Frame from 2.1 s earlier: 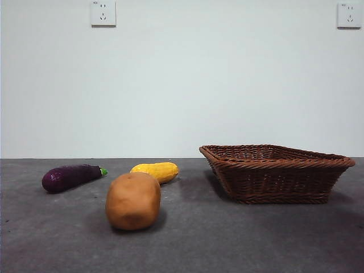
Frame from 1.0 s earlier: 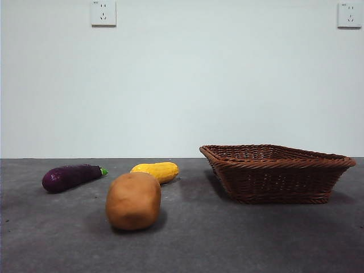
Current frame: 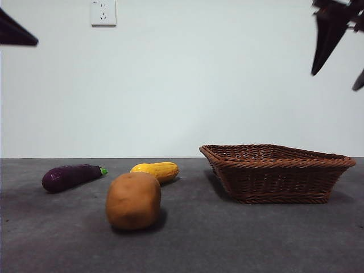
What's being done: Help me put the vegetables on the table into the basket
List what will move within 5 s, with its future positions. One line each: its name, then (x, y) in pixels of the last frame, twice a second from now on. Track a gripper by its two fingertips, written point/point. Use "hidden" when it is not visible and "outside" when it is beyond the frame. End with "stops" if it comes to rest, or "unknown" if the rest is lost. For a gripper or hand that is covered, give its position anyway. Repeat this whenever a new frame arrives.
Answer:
brown wicker basket: (278, 173) (278, 173) (276, 172) (287, 148) (305, 111) (307, 98) (300, 99) (263, 100) (258, 100) (275, 102) (294, 103)
yellow corn cob: (155, 173) (155, 173) (155, 173) (155, 173) (155, 173) (153, 173) (154, 145) (196, 85) (207, 99) (224, 107) (246, 109)
left gripper: (35, 44)/(38, 41) (53, 81)/(56, 77) (62, 86)/(66, 82) (88, 109)/(104, 103) (125, 147)/(161, 138) (129, 173)/(170, 181) (142, 146)/(164, 152) (181, 88)/(212, 87) (174, 88)/(222, 67) (150, 19)/(212, 10) (103, 138)/(176, 140)
right gripper: (313, 75)/(354, 90) (277, 134)/(324, 150) (293, 155)/(314, 159) (317, 133)/(324, 133) (339, 92)/(345, 92) (345, 78)/(351, 77) (336, 78)/(342, 78) (292, 81)/(299, 79) (286, 80)/(293, 78) (303, 85)/(309, 82) (324, 87)/(331, 85)

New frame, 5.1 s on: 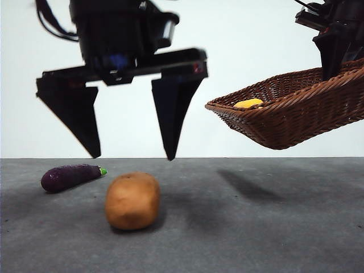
brown wicker basket: (297, 104) (292, 100) (292, 100) (293, 101) (269, 102) (240, 100) (249, 98) (260, 93) (257, 93) stops
yellow corn cob: (249, 109) (246, 105) (246, 105) (247, 106) (218, 109) (186, 105) (198, 102) (217, 93) stops
brown potato: (133, 201) (133, 201) (133, 199) (136, 148) (209, 29) (228, 78) (235, 95) (245, 88) (242, 85) stops
purple eggplant: (72, 177) (72, 177) (72, 177) (72, 177) (72, 177) (72, 177) (72, 177) (72, 177) (74, 176) (87, 146) (144, 34)
left gripper: (97, 158)/(171, 160) (100, 180)/(170, 175) (103, 198)/(164, 196) (116, 143)/(163, 145) (186, 37)/(231, 19) (186, 72)/(238, 55) (118, 85)/(172, 74) (39, 133)/(86, 127) (52, 173)/(91, 173) (68, 147)/(90, 151) (123, 40)/(151, 37)
right gripper: (326, 87)/(333, 85) (324, 83)/(331, 80) (324, 83)/(330, 80) (324, 84)/(331, 81) (297, 86)/(304, 84) (267, 83)/(275, 80) (276, 81)/(283, 78) (289, 75)/(296, 73) (287, 73)/(293, 72) stops

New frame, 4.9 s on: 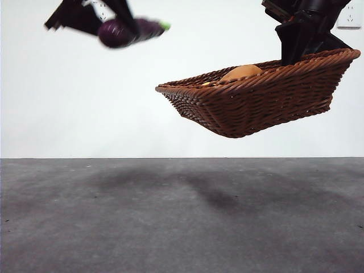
brown wicker basket: (257, 93) (243, 90) (234, 90) (256, 112) (281, 169) (281, 172) stops
yellow corn cob: (216, 92) hidden (189, 86) (208, 108) (238, 163) stops
brown potato: (242, 85) (231, 82) (220, 82) (239, 106) (262, 164) (265, 169) stops
purple eggplant: (131, 32) (190, 43) (202, 73) (219, 83) hidden hidden hidden hidden hidden hidden hidden
left gripper: (108, 36)/(137, 35) (178, 54)/(205, 41) (182, 63)/(225, 20) outside outside outside outside outside outside outside outside
right gripper: (287, 73)/(293, 72) (275, 71)/(281, 69) (265, 71)/(272, 69) (284, 96)/(291, 94) (309, 157)/(316, 156) (313, 135)/(363, 149) outside outside outside outside outside

